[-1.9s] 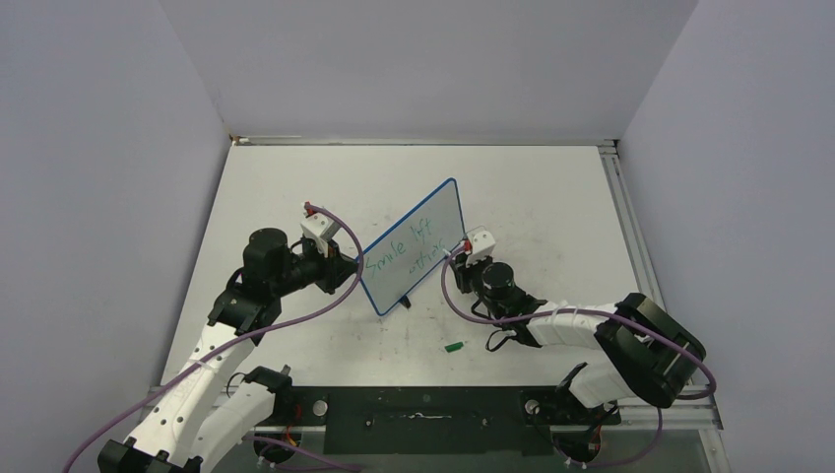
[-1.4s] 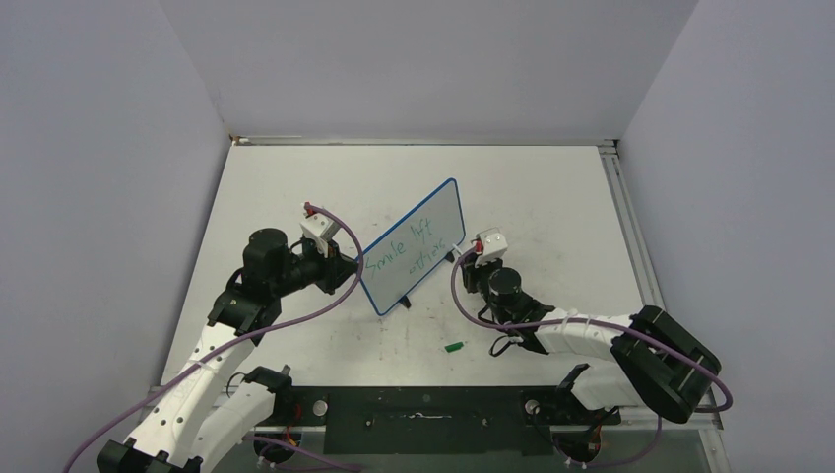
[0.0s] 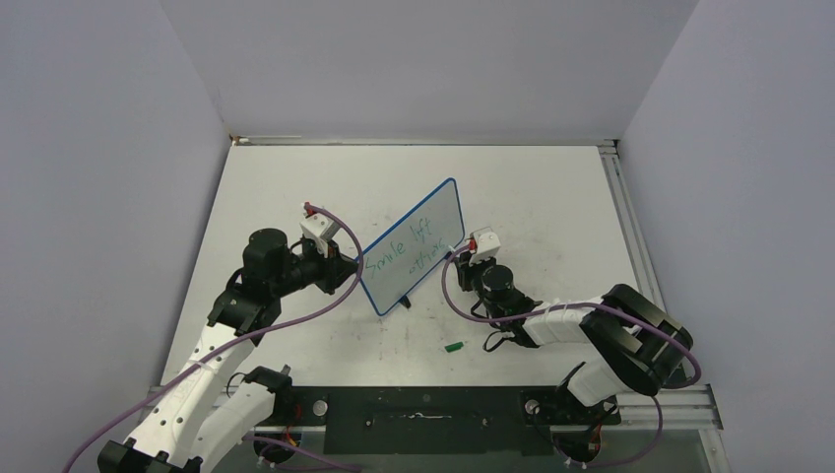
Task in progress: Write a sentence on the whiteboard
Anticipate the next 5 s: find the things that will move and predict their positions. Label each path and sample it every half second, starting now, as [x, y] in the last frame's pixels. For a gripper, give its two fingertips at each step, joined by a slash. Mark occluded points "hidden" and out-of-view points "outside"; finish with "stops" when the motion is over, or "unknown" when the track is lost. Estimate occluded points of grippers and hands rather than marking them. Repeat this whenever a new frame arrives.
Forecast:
white marker pen: [466, 265] [477, 266] [488, 266] [498, 268] [502, 275] [506, 283] [510, 291] [508, 284] [499, 290] [482, 306] [466, 322]
green marker cap: [454, 346] [454, 346] [454, 346] [454, 346] hidden hidden hidden hidden hidden hidden [428, 346]
robot's left gripper: [357, 262]/[359, 264] [353, 261]/[361, 267] [342, 256]/[365, 272] [318, 212]/[348, 228] [412, 258]/[434, 278] [463, 320]/[473, 349] [451, 337]/[461, 357] [452, 343]/[456, 352] [443, 348]/[444, 351] [426, 338]/[427, 341] [423, 346]/[424, 349]
robot's right gripper: [456, 257]/[461, 255] [466, 250]/[471, 248] [482, 249]/[487, 248] [489, 257]/[495, 256] [498, 260]/[503, 259] [500, 280]/[505, 278] [499, 292]/[505, 290] [499, 286]/[504, 285] [490, 284]/[495, 283] [466, 305]/[469, 304] [464, 321]/[466, 319]

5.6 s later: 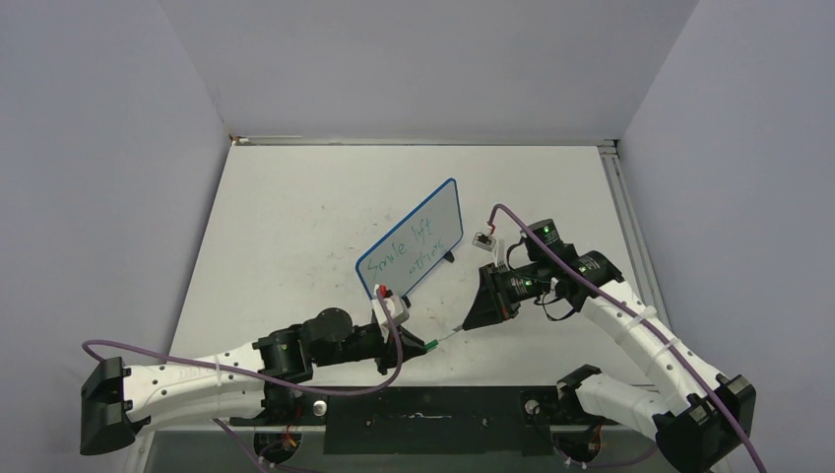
white marker pen: [463, 327] [463, 328] [462, 331] [463, 331] [464, 334] [463, 338] [450, 339] [440, 339] [439, 336] [468, 320] [489, 319]
green marker cap: [431, 345] [432, 345] [432, 346] [437, 344] [441, 346] [444, 351] hidden hidden hidden hidden [481, 301]
robot's left gripper: [425, 346]/[426, 348] [427, 345]/[428, 348] [427, 346]/[428, 348] [429, 344]/[430, 347] [435, 347]/[436, 349] [443, 354]/[444, 356] [441, 358]/[442, 359] [424, 340]/[430, 350] [401, 331]/[411, 341] [396, 307]/[419, 324] [380, 231]/[413, 249]
robot's right gripper: [464, 325]/[466, 324] [464, 327]/[465, 326] [464, 330]/[465, 329] [461, 330]/[463, 329] [454, 339]/[457, 337] [454, 347]/[457, 344] [452, 351]/[456, 347] [442, 349]/[446, 346] [449, 356]/[453, 353] [469, 328]/[484, 323] [477, 279]/[512, 278]

